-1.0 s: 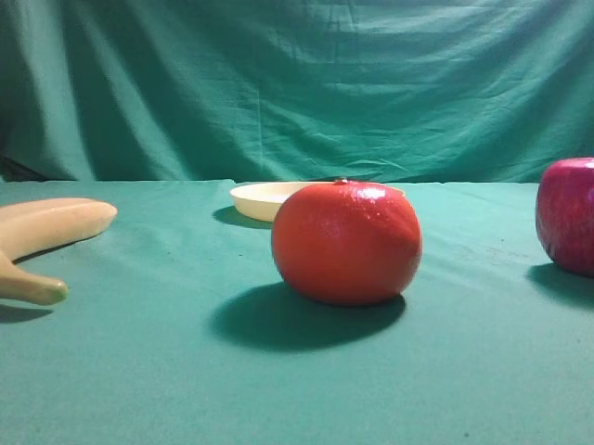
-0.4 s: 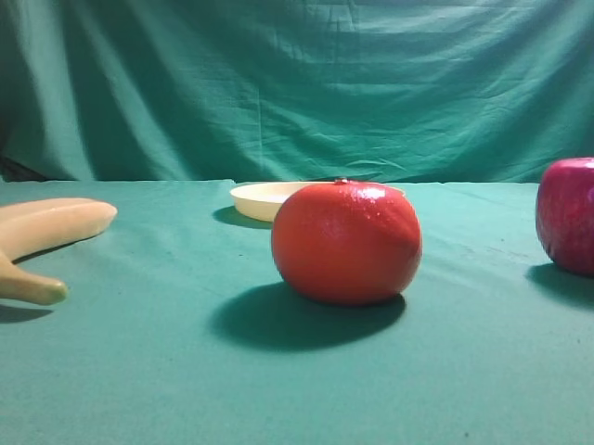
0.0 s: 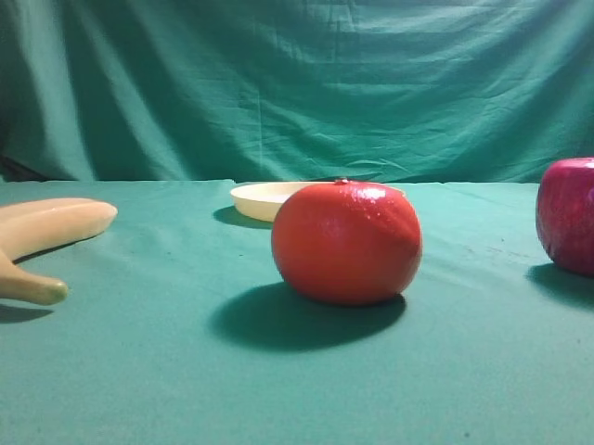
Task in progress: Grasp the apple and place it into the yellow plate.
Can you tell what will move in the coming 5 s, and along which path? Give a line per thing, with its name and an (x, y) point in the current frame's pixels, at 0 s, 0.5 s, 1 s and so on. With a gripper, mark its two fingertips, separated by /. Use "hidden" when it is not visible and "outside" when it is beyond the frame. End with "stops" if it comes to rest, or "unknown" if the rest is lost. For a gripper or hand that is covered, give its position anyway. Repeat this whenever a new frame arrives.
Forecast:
red apple: (592, 217) (592, 217) (592, 217) (592, 217) (592, 217) (592, 217) (586, 205) (490, 78) (354, 97) (325, 170) (322, 174)
black robot gripper: outside outside outside outside (585, 153)/(592, 153) (563, 193)/(592, 193) (529, 213)/(591, 209) (435, 84)/(539, 65) (315, 98)/(387, 95) (287, 174)/(354, 167) (278, 158)/(356, 158)

